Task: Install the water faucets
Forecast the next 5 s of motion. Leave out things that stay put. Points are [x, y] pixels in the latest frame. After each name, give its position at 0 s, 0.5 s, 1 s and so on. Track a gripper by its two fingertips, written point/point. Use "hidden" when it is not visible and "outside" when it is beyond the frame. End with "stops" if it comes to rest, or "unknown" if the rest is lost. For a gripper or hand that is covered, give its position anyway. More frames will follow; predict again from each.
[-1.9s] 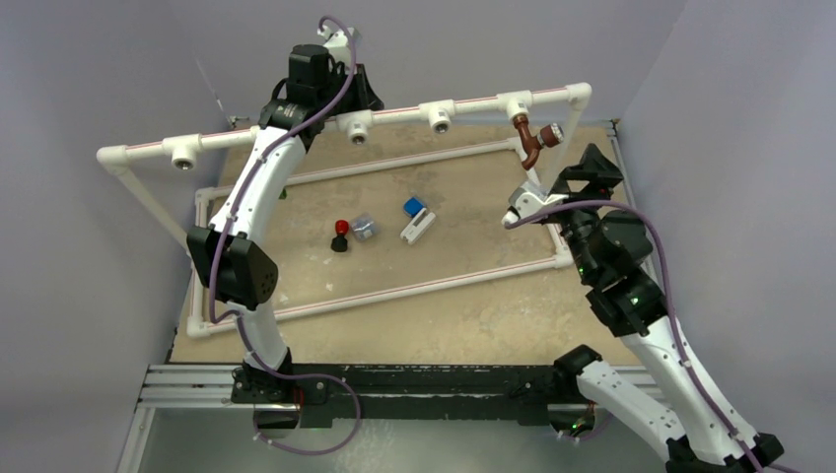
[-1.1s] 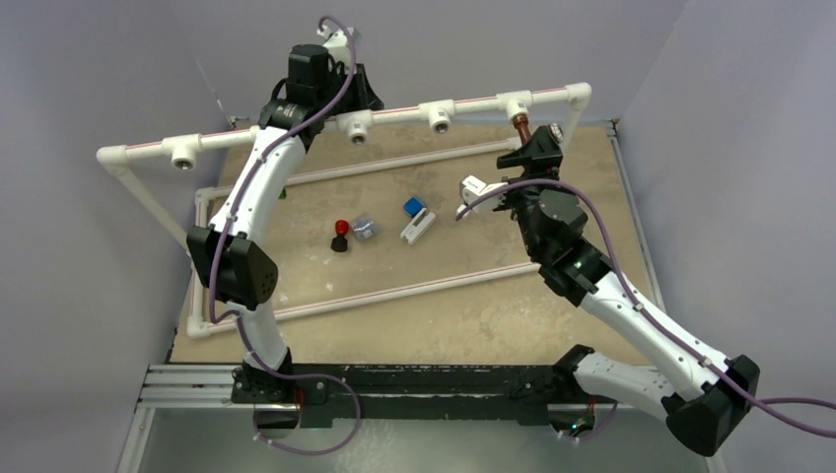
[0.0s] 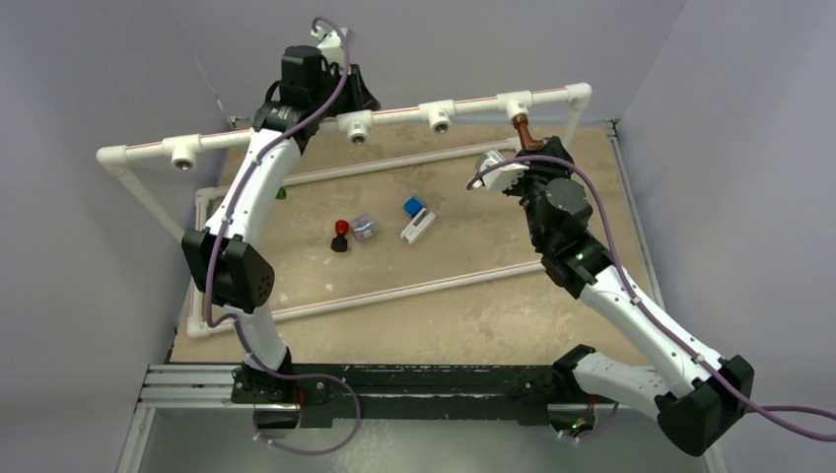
robot's right gripper: [543, 149]/[553, 136] [522, 153]/[539, 146] [505, 154]/[518, 158] [507, 150]/[508, 159] [514, 151]/[508, 160] [525, 149]/[516, 169] [521, 161]/[542, 174] [538, 174]/[587, 158] [531, 187]/[562, 155] [531, 158]/[555, 133] [523, 153]/[534, 139]

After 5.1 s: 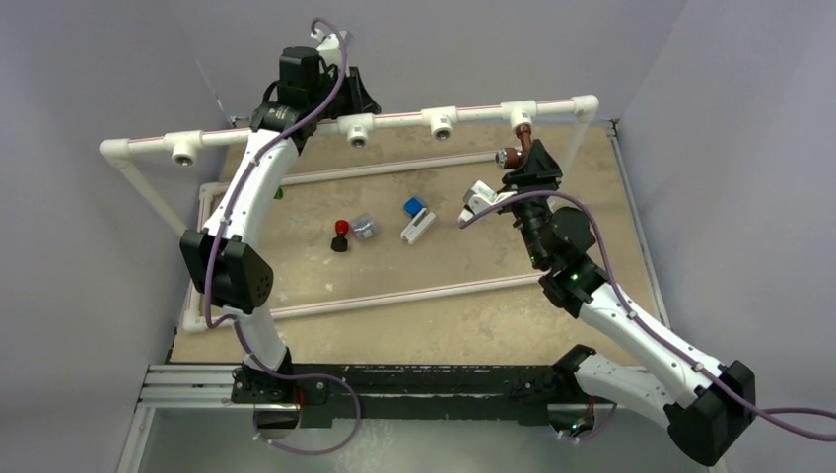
robot's right gripper: [523, 153]/[533, 140] [520, 151]/[529, 146] [511, 148]/[522, 148] [515, 145]/[520, 150] [517, 149]/[513, 154] [505, 151]/[494, 164] [513, 164]/[506, 182] [538, 171]/[560, 181] [533, 187]/[579, 170] [542, 177]/[574, 152] [531, 163]/[550, 140]

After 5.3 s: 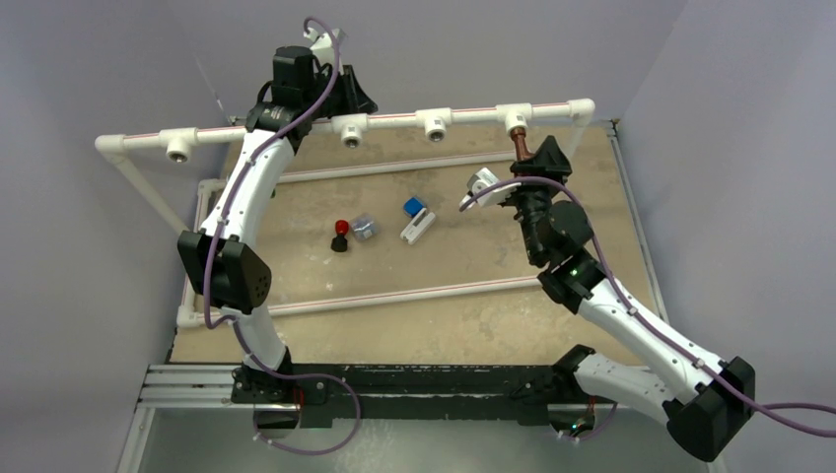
brown faucet: [530, 154] [527, 154] [522, 155] [516, 158] [512, 163] [511, 165] [512, 162] stops
robot's left gripper: [372, 106]/[376, 106] [372, 107]/[377, 106] [371, 105]/[375, 105] [370, 106]/[375, 106] [370, 112]/[374, 112] [370, 114]/[374, 114] [371, 111]/[376, 111] [366, 105]/[373, 104] [363, 103]/[371, 102] [359, 90]/[367, 88] [343, 85]/[352, 83]
robot's right gripper: [533, 153]/[548, 135] [529, 154]/[541, 144] [509, 156]/[528, 153] [493, 154]/[505, 160] [495, 157]/[495, 165] [500, 156]/[493, 166] [506, 149]/[499, 159] [507, 144]/[500, 154] [523, 146]/[516, 166] [519, 160]/[534, 176] [548, 153]/[594, 142]

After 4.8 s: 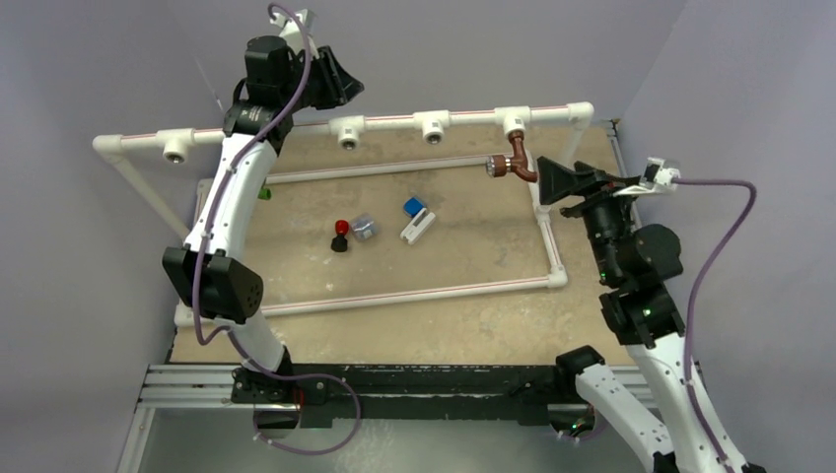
brown faucet: [513, 158] [513, 158] [513, 158] [513, 158] [513, 158] [514, 157] [515, 154] [520, 155] [524, 160] [526, 158] [528, 147]
robot's left gripper: [352, 85]/[361, 84] [334, 91]/[344, 90] [330, 92]/[340, 90] [329, 92]/[339, 90] [329, 92]/[339, 90] [329, 91]/[339, 90] [328, 92]/[339, 90] [330, 91]/[340, 90] [332, 92]/[342, 91] [332, 93]/[342, 92] [331, 85]/[342, 84]
robot's right gripper: [543, 155]/[576, 159] [536, 170]/[584, 139] [526, 180]/[558, 142] [505, 184]/[524, 146] [504, 172]/[520, 145] [502, 158]/[511, 146] [496, 155]/[513, 147] [499, 146]/[518, 147] [514, 147]/[522, 154] [520, 150]/[518, 158] [527, 134]/[522, 143]

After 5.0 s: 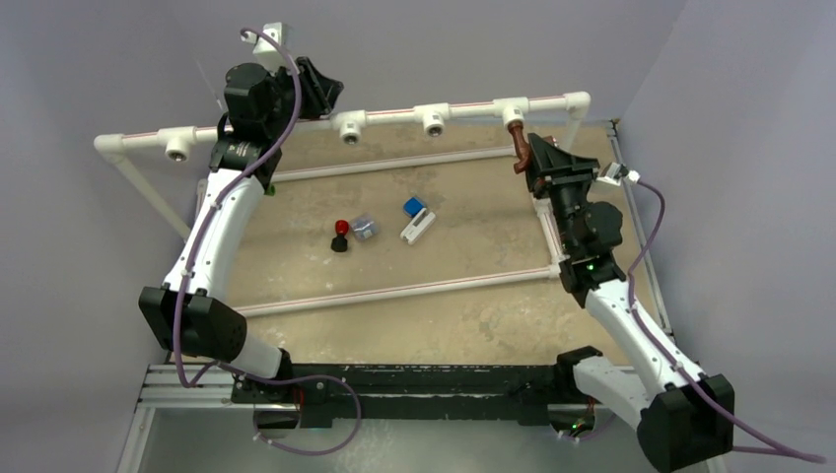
robot's right gripper: [526, 136]/[522, 145] [528, 124]/[523, 134] [524, 134]/[523, 153] [527, 146]/[547, 159] [531, 162]/[571, 146] [546, 175]/[581, 147] [542, 149]/[561, 123] [537, 139]/[549, 116] [541, 129]/[549, 119] [528, 137]/[543, 129] [514, 141]/[533, 135]

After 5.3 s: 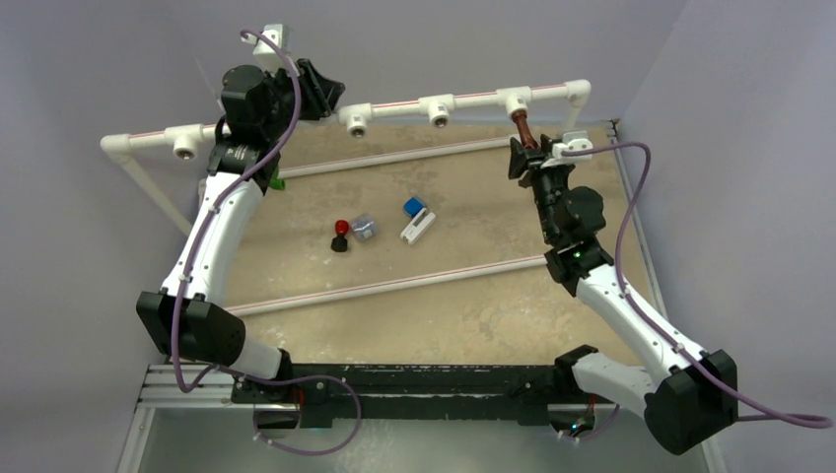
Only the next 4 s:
robot's left gripper: [332, 86]/[343, 86] [333, 87]/[344, 87] [334, 88]/[344, 88] [334, 87]/[344, 87] [330, 70]/[342, 70] [327, 91]/[338, 94] [317, 192]/[328, 197] [294, 232]/[306, 238] [300, 241]/[311, 246]
robot's right gripper: [510, 138]/[534, 135] [511, 136]/[533, 135] [499, 131]/[535, 123] [531, 127]/[576, 124] [536, 164]/[580, 167] [518, 204]/[557, 208] [524, 213]/[563, 220] [537, 200]/[574, 210] [530, 216]/[567, 221]

